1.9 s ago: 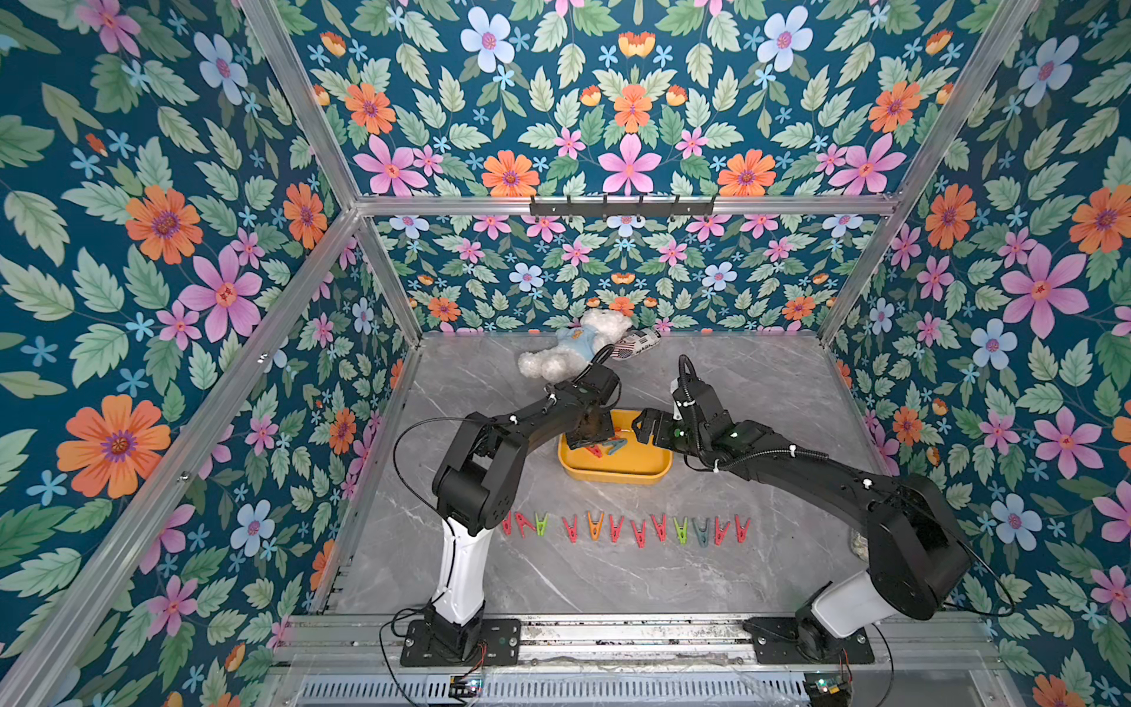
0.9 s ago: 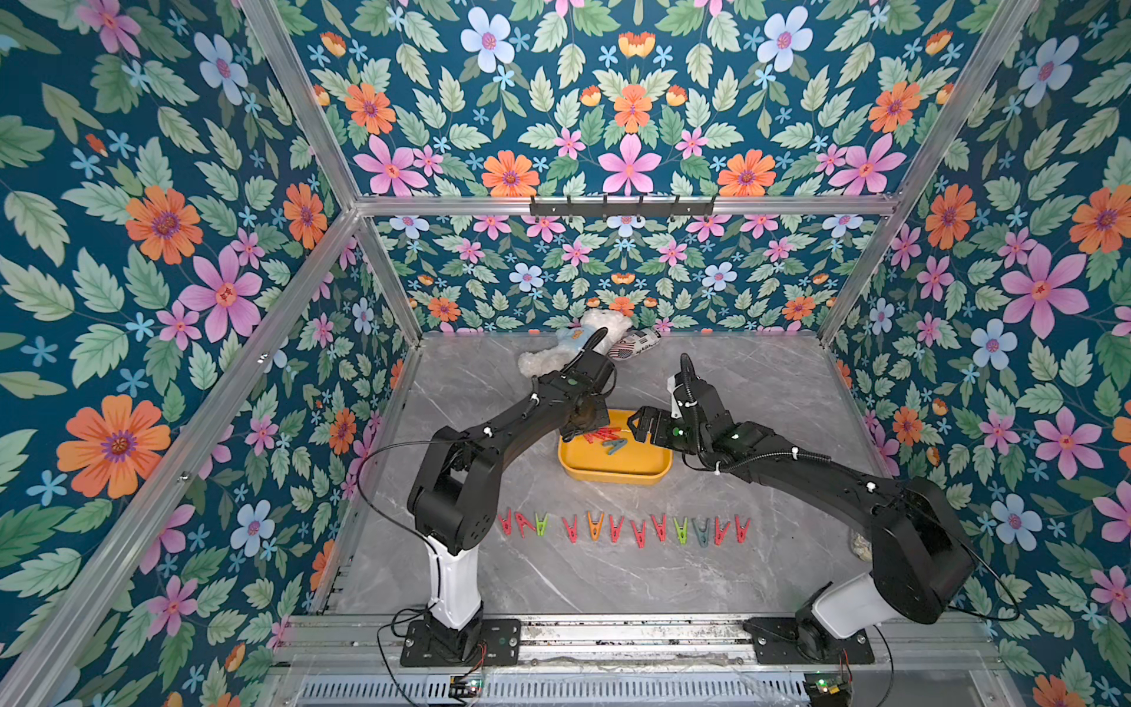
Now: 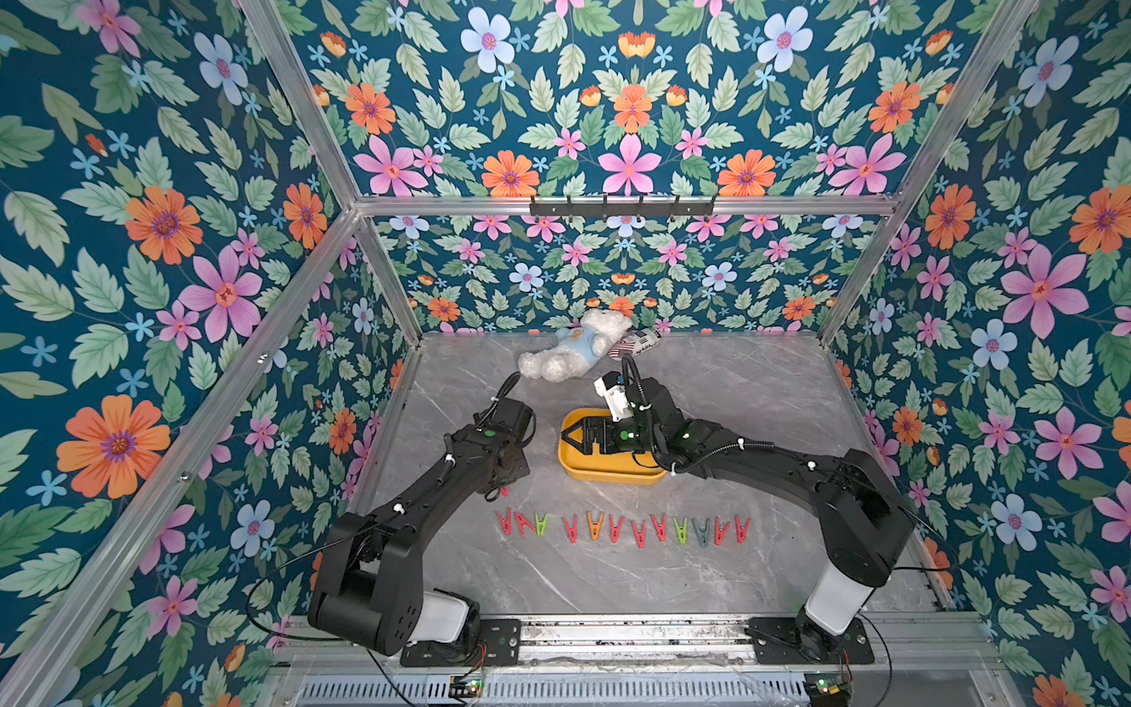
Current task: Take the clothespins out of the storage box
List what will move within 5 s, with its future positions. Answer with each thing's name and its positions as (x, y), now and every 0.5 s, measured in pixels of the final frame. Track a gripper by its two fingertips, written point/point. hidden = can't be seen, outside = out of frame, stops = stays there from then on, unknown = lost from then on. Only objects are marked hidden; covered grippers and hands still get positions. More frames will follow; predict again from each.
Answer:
red clothespin: (504, 490) (496, 503) (489, 516) stops
robot's left gripper: (500, 476)/(502, 475) (484, 509)/(485, 508) (483, 516)/(490, 513) (488, 481)/(504, 474) (508, 447)/(548, 429) (515, 440)/(554, 423) (517, 441)/(556, 425) (518, 442)/(557, 426) (523, 442)/(562, 427) (524, 444)/(563, 428) (544, 436)/(583, 424)
robot's right gripper: (561, 433)/(590, 432) (558, 436)/(587, 433) (562, 437)/(592, 435) (586, 427)/(618, 428) (600, 429)/(621, 431) (600, 440)/(621, 443) (608, 445)/(627, 447) (613, 442)/(632, 444) (617, 452)/(628, 453) (623, 449)/(624, 449) (643, 444)/(644, 444)

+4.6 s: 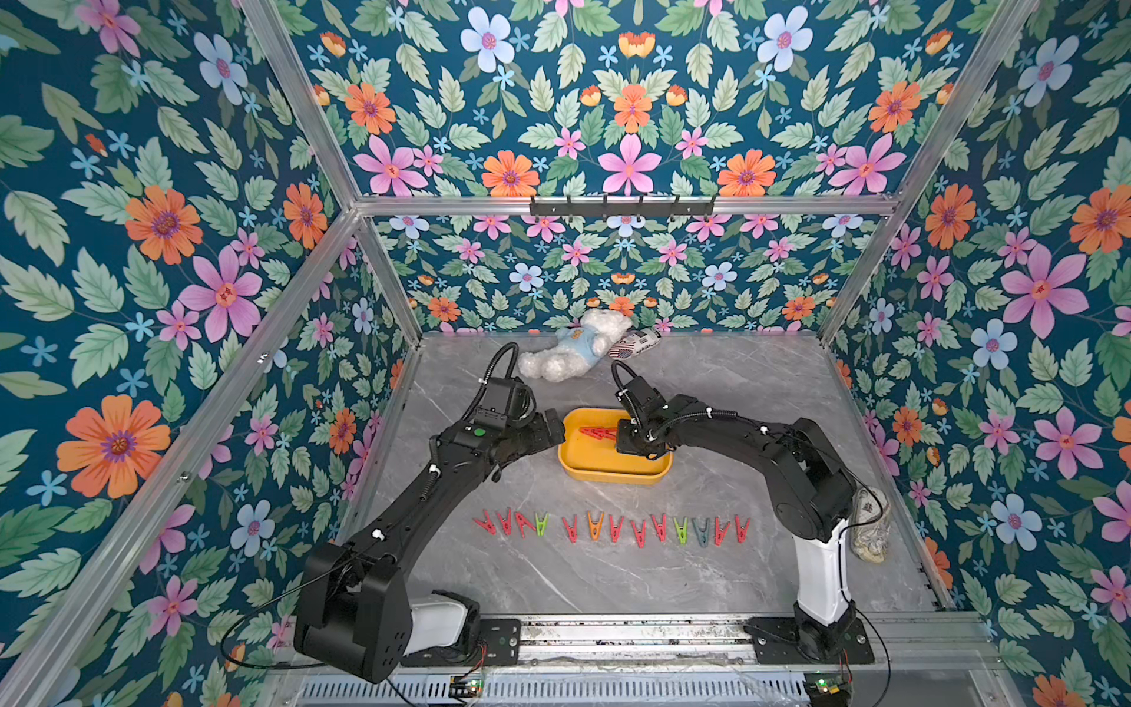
robot's left gripper: (525, 444)/(564, 428) (552, 433)/(591, 422) (580, 426)/(620, 420) (589, 428)/(629, 422) (588, 431)/(627, 426) (588, 431)/(628, 425) (588, 428)/(628, 423) (590, 430)/(614, 426) (591, 439)/(607, 434) (593, 440)/(606, 436) (583, 443)/(594, 439)
robot's right gripper: (624, 446)/(625, 446) (651, 446)/(653, 447) (712, 481)/(713, 481) (751, 521)/(752, 521) (761, 539)/(763, 540) (767, 546)/(769, 548) (752, 512)/(769, 524) (720, 455)/(748, 472) (688, 420)/(722, 436) stops

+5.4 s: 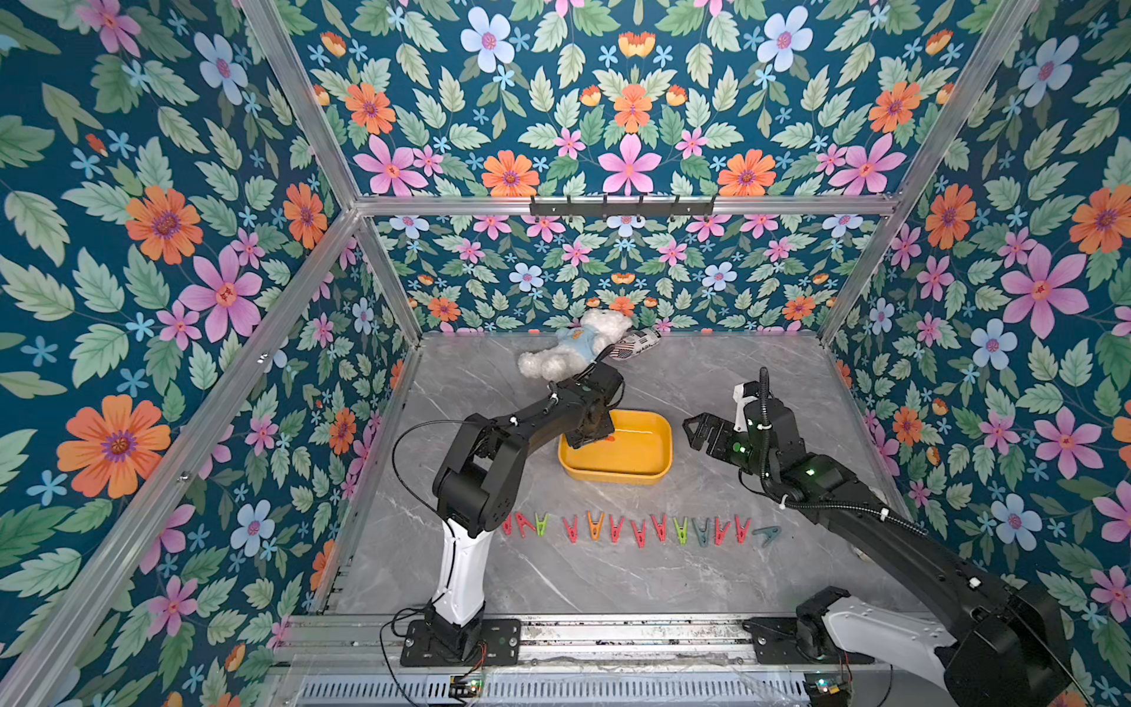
robot's left gripper: (584, 437)/(595, 434) (582, 439)/(592, 436) (586, 438)/(591, 436) (587, 433)/(588, 432) (561, 439)/(562, 438) (506, 473)/(508, 472) (471, 512)/(473, 510) (461, 526)/(462, 525) (458, 526)/(464, 521) (457, 505)/(478, 484) (497, 475)/(534, 450)
robot's right gripper: (685, 422)/(719, 436) (685, 422)/(719, 437) (683, 424)/(717, 438) (677, 420)/(710, 433) (638, 423)/(671, 430) (605, 421)/(637, 424) (591, 419)/(623, 421) (590, 420)/(621, 421) (589, 420)/(620, 422) (581, 423)/(616, 422) (602, 432)/(615, 430)

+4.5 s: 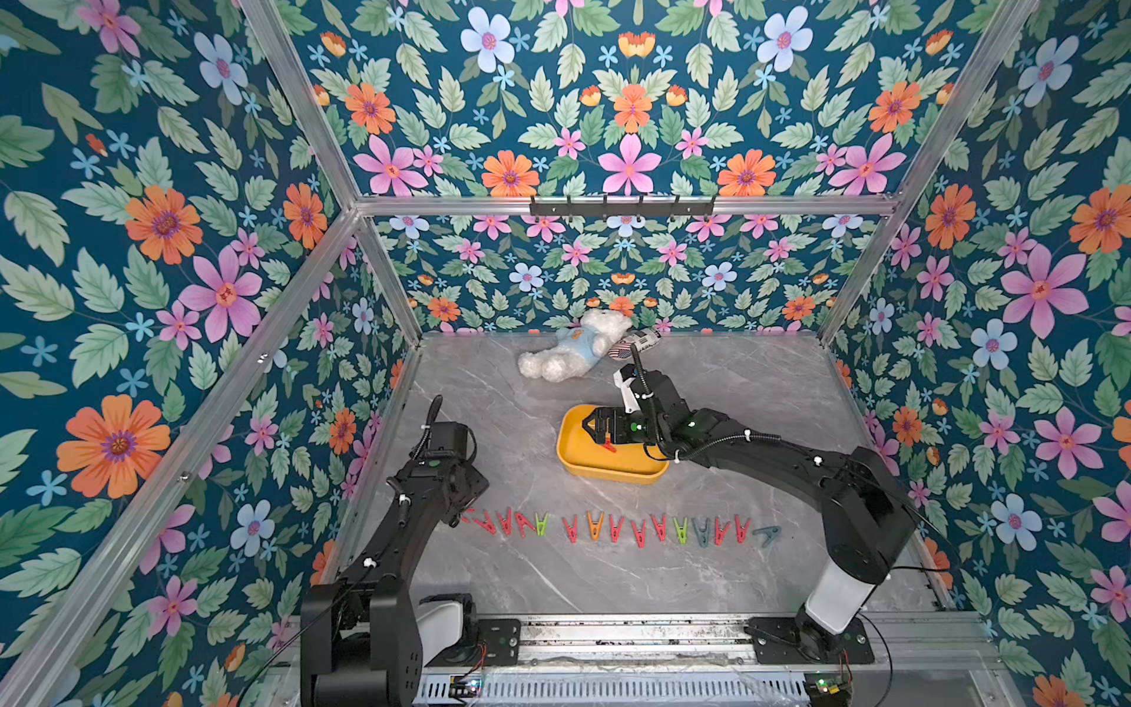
red clothespin: (606, 444) hidden (606, 444) (606, 444) hidden hidden (628, 434) (687, 444) hidden hidden hidden
robot's left gripper: (456, 506)/(476, 487) (495, 476)/(531, 452) (512, 463)/(549, 441) (514, 458)/(552, 437) (515, 458)/(552, 437) (515, 459)/(552, 439) (529, 453)/(566, 435) (549, 441)/(586, 427) stops
robot's right gripper: (582, 423)/(616, 422) (599, 433)/(614, 430) (609, 435)/(620, 432) (607, 442)/(619, 437) (600, 441)/(608, 437) (601, 439)/(602, 438) (630, 441)/(630, 441) (703, 459)/(704, 459) (770, 501)/(771, 501) (783, 521)/(784, 522) (789, 534)/(790, 535)

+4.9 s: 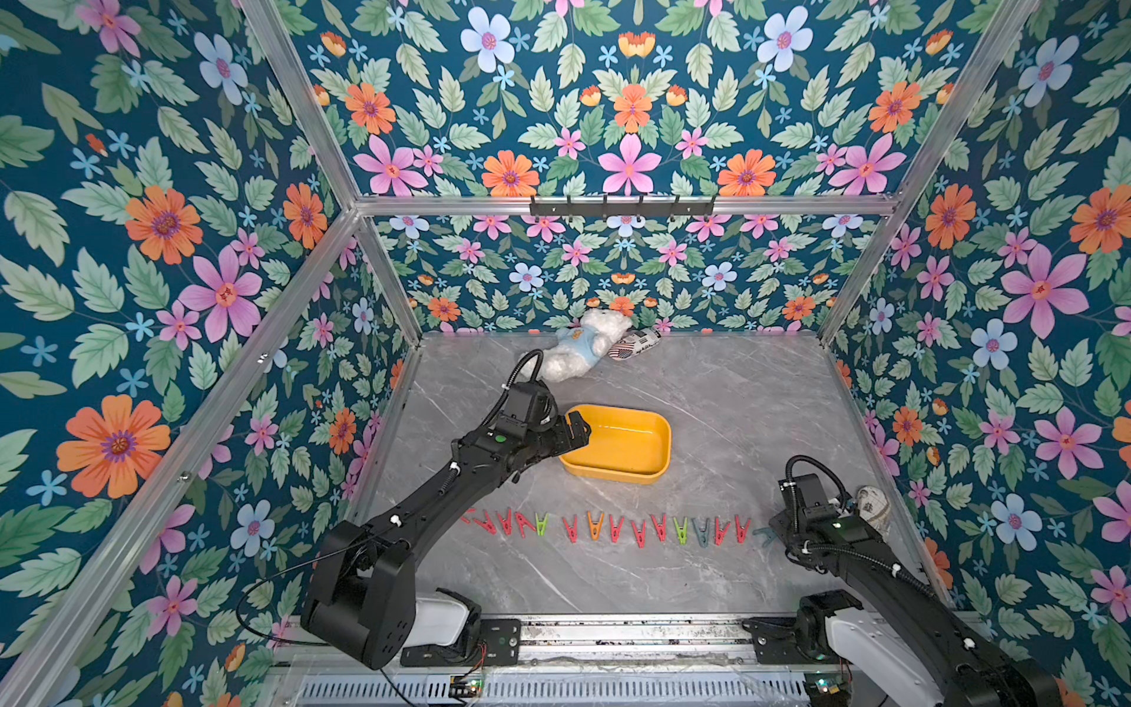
robot's left gripper: (553, 443)/(590, 430) (552, 444)/(589, 430) (551, 439)/(588, 428) (552, 433)/(577, 430) (556, 431)/(569, 431) (563, 434)/(565, 434) (577, 452)/(579, 450) (577, 446)/(579, 445) (565, 446)/(567, 446) (558, 433)/(574, 430) (494, 415)/(538, 404)
robot's right gripper: (789, 533)/(789, 534) (787, 532)/(793, 541) (772, 483)/(788, 502) (722, 432)/(749, 458) (686, 414)/(711, 434) (676, 413)/(701, 432) (679, 406)/(703, 425) (684, 406)/(708, 426) (682, 406)/(707, 426) (691, 408)/(720, 427) (739, 409)/(779, 426)

